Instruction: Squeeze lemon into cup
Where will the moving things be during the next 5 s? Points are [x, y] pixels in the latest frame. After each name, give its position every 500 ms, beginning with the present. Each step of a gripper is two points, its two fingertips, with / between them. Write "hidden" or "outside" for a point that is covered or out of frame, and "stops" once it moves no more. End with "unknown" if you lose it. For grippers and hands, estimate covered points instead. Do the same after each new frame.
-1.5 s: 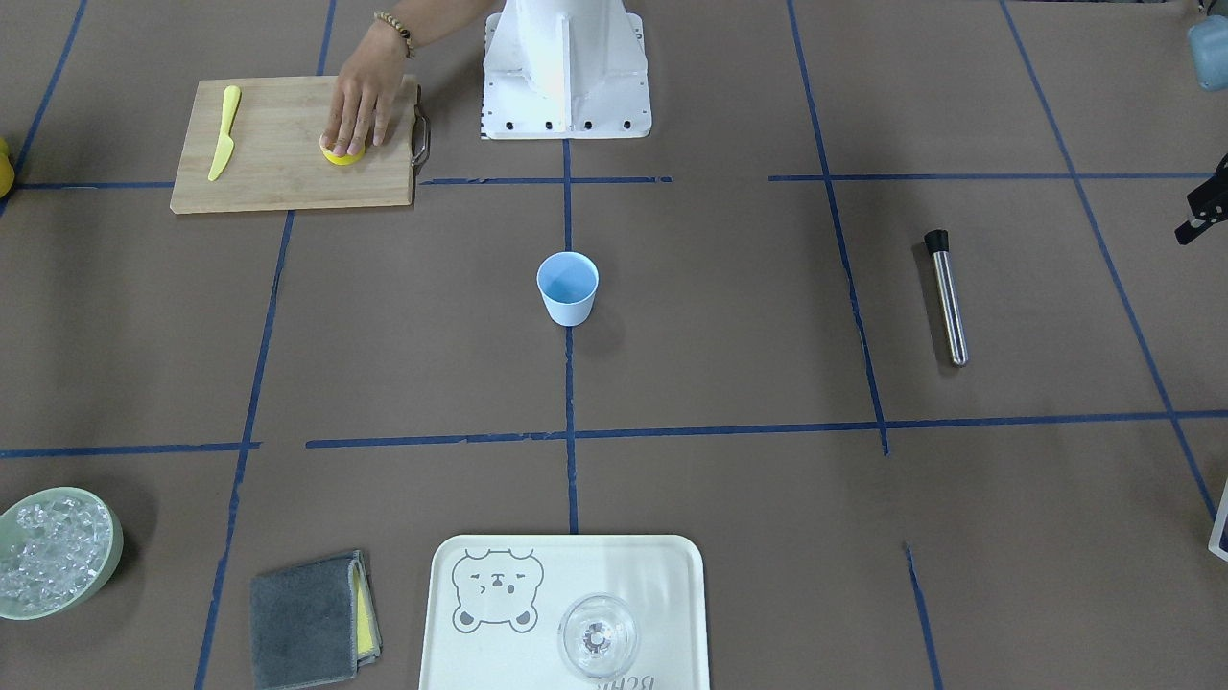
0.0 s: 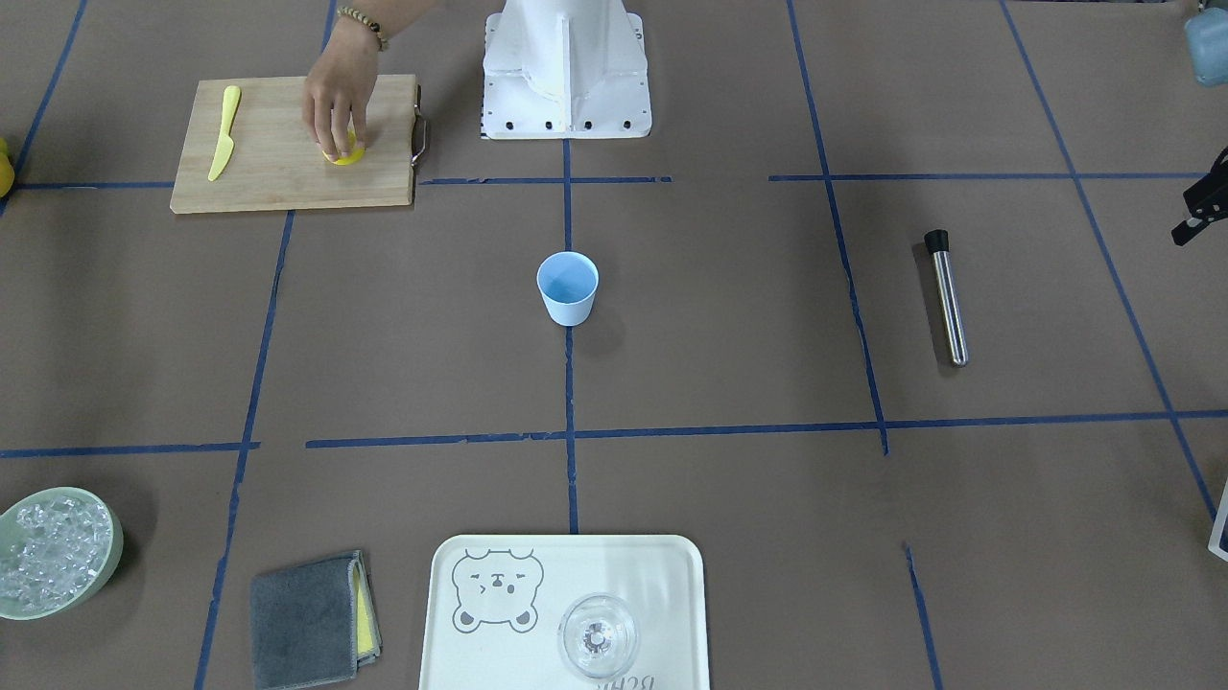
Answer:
robot's left gripper: outside/[1179, 241] outside/[1179, 242] outside/[1178, 244] outside/[1174, 245] outside/[1154, 247] [1217, 276]/[1144, 256] [1185, 283]/[1114, 261] [1176, 287]/[1106, 264] stops
robot's right gripper: outside outside outside [17, 272]/outside [226, 257]/[159, 273] [367, 193]/[304, 203] [370, 169]/[307, 176] [377, 156]/[315, 163] [372, 152]/[311, 158] stops

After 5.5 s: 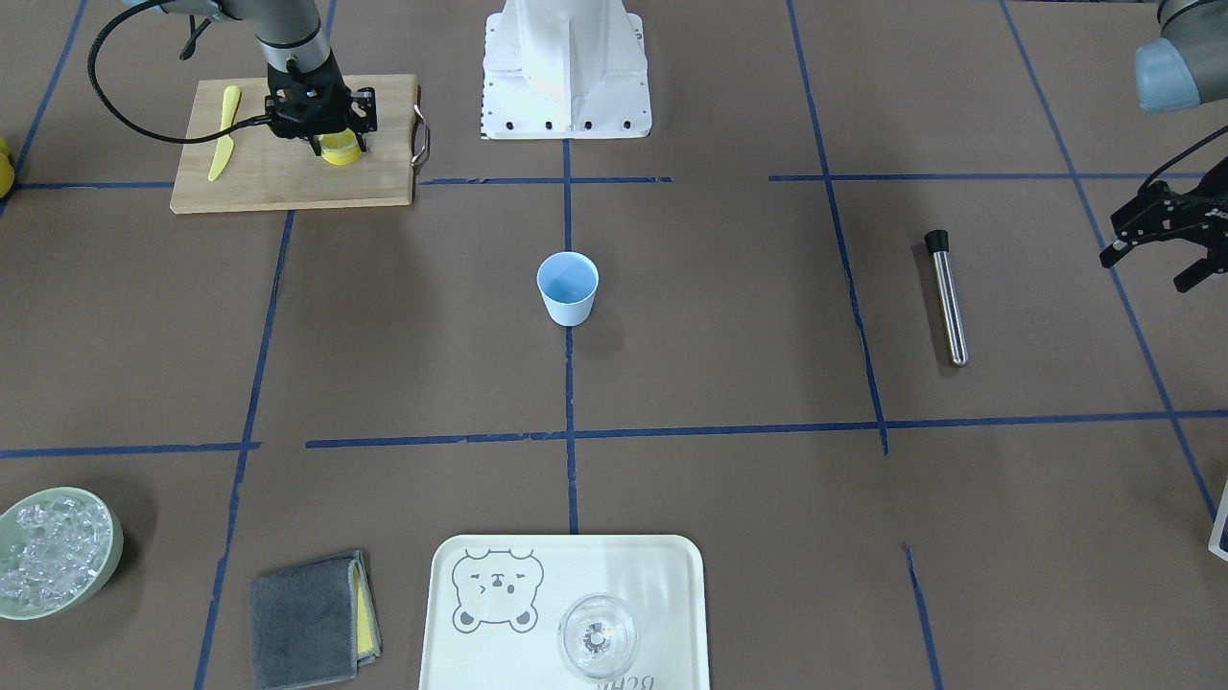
lemon slice: [338, 140] [339, 139] [346, 138] [365, 136] [459, 176] [555, 219] [577, 248] [576, 263] [572, 276] [569, 289] [568, 291]
robot's left gripper: [1176, 287]/[1105, 264] [1175, 287]/[1105, 263] [1175, 287]/[1105, 263] [1175, 286]/[1104, 262] [1175, 287]/[1105, 263] [1175, 287]/[1105, 263] [1175, 286]/[1104, 262] [1175, 286]/[1104, 262] [1171, 289]/[1101, 265] [1037, 321]/[971, 306] [980, 328]/[917, 321]
robot's right gripper: [361, 152]/[322, 156] [359, 144]/[326, 148] [355, 143]/[327, 146] [388, 153]/[358, 158] [476, 194]/[442, 198] [578, 238]/[540, 238] [601, 268]/[562, 266] [598, 284]/[555, 281] [603, 276]/[543, 274] [498, 250]/[429, 249] [408, 240]/[338, 242]

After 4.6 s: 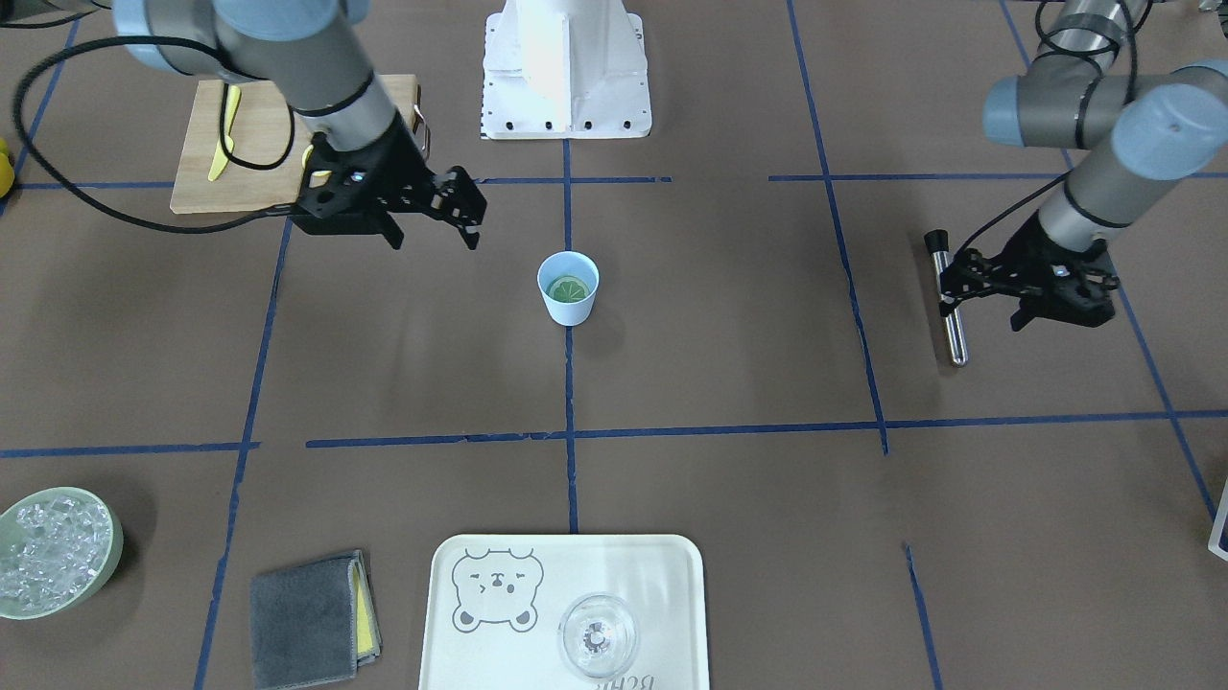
steel muddler with black tip: [946, 297] [946, 297] [942, 296] [875, 282] [808, 267] [723, 250] [615, 230] [586, 232] [574, 248] [567, 269] [563, 280]
robot's left gripper: [1014, 325]/[948, 311] [982, 329]/[919, 323] [980, 333]/[927, 325] [949, 326]/[930, 322] [877, 290]/[858, 281] [710, 272]/[691, 257] [606, 252]/[586, 233] [584, 237]/[561, 223] [576, 251]/[553, 239] [574, 274]/[551, 263] [568, 290]/[547, 281]
robot's right gripper: [473, 246]/[404, 246] [407, 239]/[336, 242] [406, 238]/[336, 241] [407, 237]/[337, 240] [407, 236]/[336, 240] [401, 238]/[330, 240] [382, 246]/[311, 247] [342, 258]/[270, 260] stops

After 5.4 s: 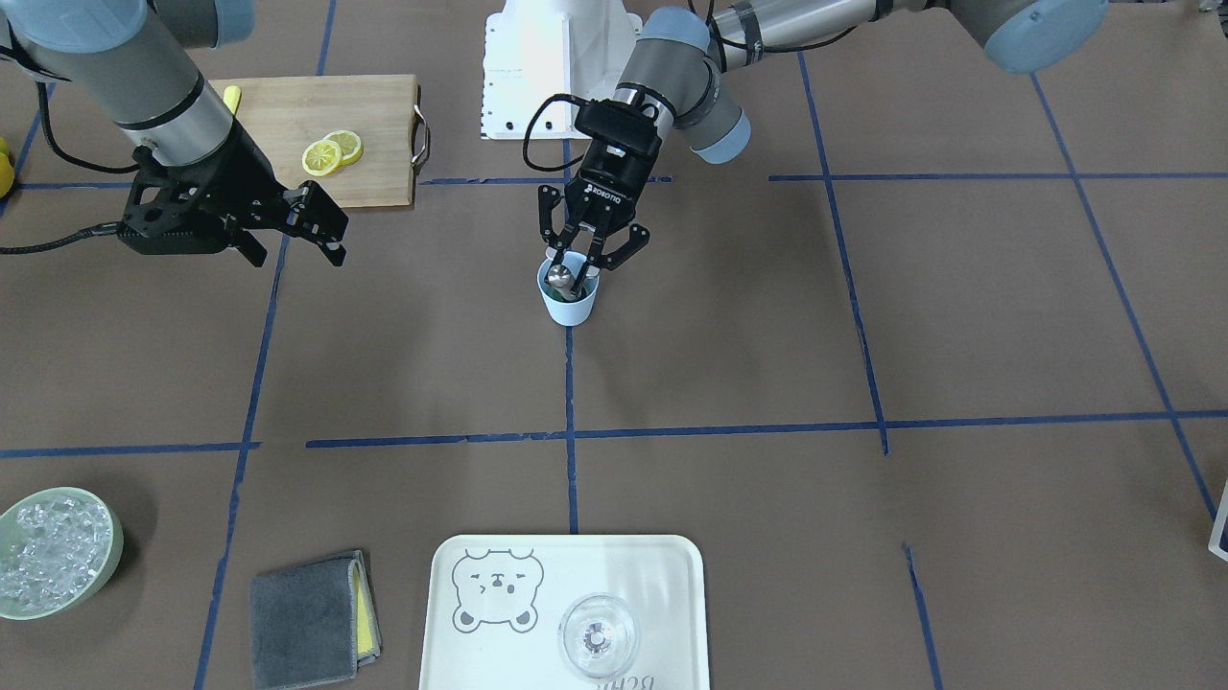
steel muddler with black tip: [562, 282] [561, 281] [560, 273] [558, 253] [589, 253] [672, 282] [754, 311] [836, 316] [918, 307] [972, 303] [985, 309]
robot's left gripper: [569, 292]/[547, 283] [568, 292]/[547, 282] [565, 288]/[544, 279] [552, 259]/[530, 248] [573, 266]/[546, 253] [674, 356]/[649, 343] [794, 340]/[770, 333] [899, 333]/[876, 331] [960, 332]/[938, 332] [994, 341]/[974, 341] [1018, 349]/[998, 349]

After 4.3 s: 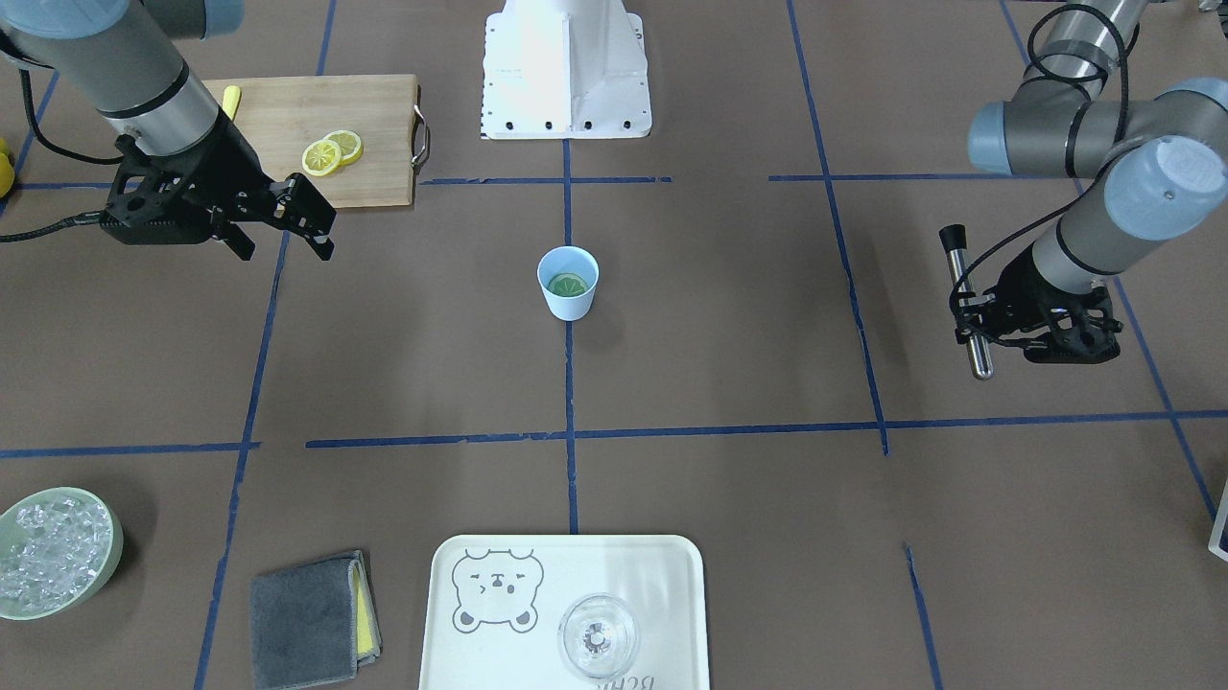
steel muddler with black tip: [967, 301] [980, 306] [992, 312] [1001, 316] [997, 316] [990, 317] stops
robot's left gripper: [979, 338]/[959, 338] [1012, 347]/[992, 347] [1019, 351]/[999, 351] [1017, 351]/[997, 352] [1005, 350]/[985, 350] [1000, 351]/[981, 352] [999, 351]/[977, 351] [1011, 344]/[957, 342] [1089, 323]/[1017, 314] outside/[1165, 303] outside
robot's right gripper: [327, 255]/[254, 255] [327, 246]/[254, 247] [329, 245]/[256, 246] [329, 246]/[257, 247] [330, 247]/[257, 248] [331, 247]/[258, 248] [331, 246]/[258, 247] [317, 246]/[244, 247] [220, 273]/[139, 277] [50, 296]/outside outside

